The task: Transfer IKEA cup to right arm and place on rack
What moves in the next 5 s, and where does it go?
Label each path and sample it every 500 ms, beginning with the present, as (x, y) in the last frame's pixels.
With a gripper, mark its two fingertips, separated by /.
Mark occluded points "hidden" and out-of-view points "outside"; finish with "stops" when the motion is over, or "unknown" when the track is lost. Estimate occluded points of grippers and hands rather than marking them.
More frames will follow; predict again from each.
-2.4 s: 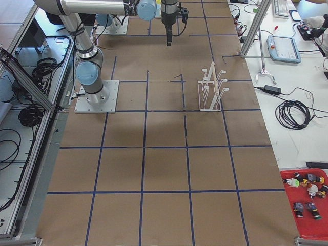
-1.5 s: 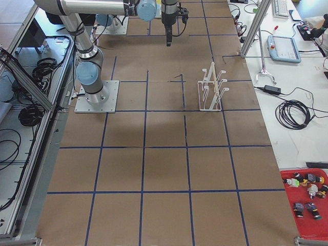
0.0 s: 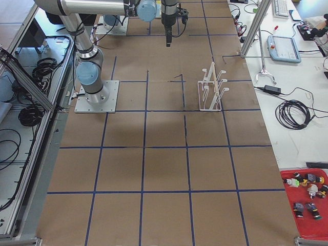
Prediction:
robot's left gripper: outside outside outside/(176, 1) (175, 2)/(175, 7) (174, 4)/(174, 9) (174, 6)/(174, 12) (174, 8)/(174, 12) (175, 9)/(175, 9) outside outside outside
robot's right gripper: (167, 36)/(168, 46) (167, 36)/(168, 46) (167, 36)/(168, 46) (167, 36)/(168, 46) (167, 36)/(168, 46) (170, 35)/(171, 46) (176, 30)/(178, 42) (182, 17)/(181, 32) (181, 12)/(177, 28) (175, 9)/(171, 24) (174, 6)/(171, 21)

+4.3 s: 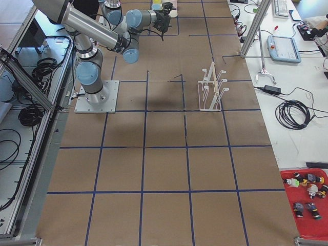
white cup: hidden hidden hidden hidden (185, 7) (182, 9) (181, 11) (180, 12) stops
robot's left gripper: outside outside outside outside (183, 3)/(183, 3) (177, 8)/(177, 8) (175, 10)/(174, 10) stops
robot's right gripper: (176, 10)/(172, 25) (174, 7)/(171, 22) (174, 7)/(171, 22) (175, 9)/(171, 24) (178, 12)/(172, 25) (178, 13)/(172, 25) (183, 11)/(176, 23) (186, 11)/(179, 23) (188, 10)/(180, 22) stops

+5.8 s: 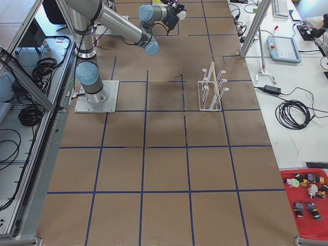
white cup: (179, 13) (187, 17) (194, 21) (202, 27) (212, 40) (221, 54) (225, 60) (224, 63) (224, 66) (223, 71) (223, 76)
robot's left gripper: (175, 9)/(174, 9) (178, 7)/(170, 6) outside outside outside outside outside outside outside outside (157, 0)/(157, 6)
robot's right gripper: (186, 10)/(181, 19) (187, 10)/(182, 19) (196, 14)/(192, 23) (211, 24)/(208, 35) (223, 37)/(223, 47) (229, 50)/(231, 59) (230, 58)/(231, 66) (230, 60)/(232, 69) (229, 62)/(230, 70) (228, 59)/(230, 70) (227, 48)/(230, 60)

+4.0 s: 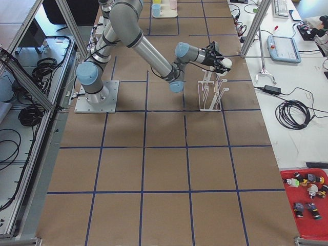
white cup: (224, 67) (223, 71) (222, 76) stops
robot's left gripper: outside outside (157, 1)/(157, 6) (158, 5)/(158, 10) (157, 7)/(156, 12) (155, 9)/(155, 12) (159, 4)/(159, 4) outside outside outside outside
robot's right gripper: (229, 62)/(230, 70) (228, 59)/(230, 70) (227, 47)/(229, 59) (214, 26)/(215, 41) (199, 12)/(199, 28) (195, 6)/(192, 21) (196, 6)/(192, 20) (196, 7)/(192, 21) stops

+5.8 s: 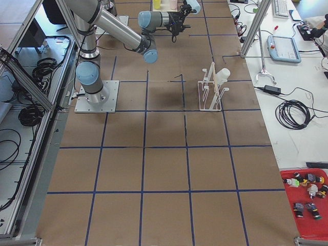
light blue cup: (193, 6) (193, 6) (191, 8) (191, 9) (191, 9) (191, 9) (191, 9) (195, 11) (205, 20) (218, 35) (230, 53)
robot's left gripper: (187, 5)/(187, 5) (187, 6)/(186, 6) (185, 7)/(185, 7) (185, 7)/(185, 7) (185, 7)/(185, 7) (185, 6)/(185, 6) (188, 6)/(184, 6) outside outside outside outside
robot's right gripper: (196, 12)/(191, 26) (192, 12)/(186, 25) (193, 5)/(187, 18) (197, 5)/(191, 18) (198, 4)/(192, 17) (198, 6)/(193, 15) (198, 5)/(193, 15) (199, 6)/(195, 15) (211, 16)/(207, 27) (225, 29)/(222, 40) (237, 48)/(235, 59)

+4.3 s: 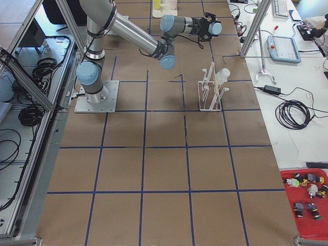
light blue cup: (214, 28) (226, 47) (235, 63) (233, 71) (231, 79) (228, 87) (223, 94) stops
robot's right gripper: (220, 24)/(218, 35) (233, 41)/(231, 53) (245, 59)/(244, 70) (243, 71)/(244, 80) (237, 77)/(237, 86) (235, 80)/(235, 89) (232, 79)/(232, 91) (233, 74)/(233, 87) (229, 64)/(229, 76) (217, 54)/(217, 66) (198, 42)/(199, 53)

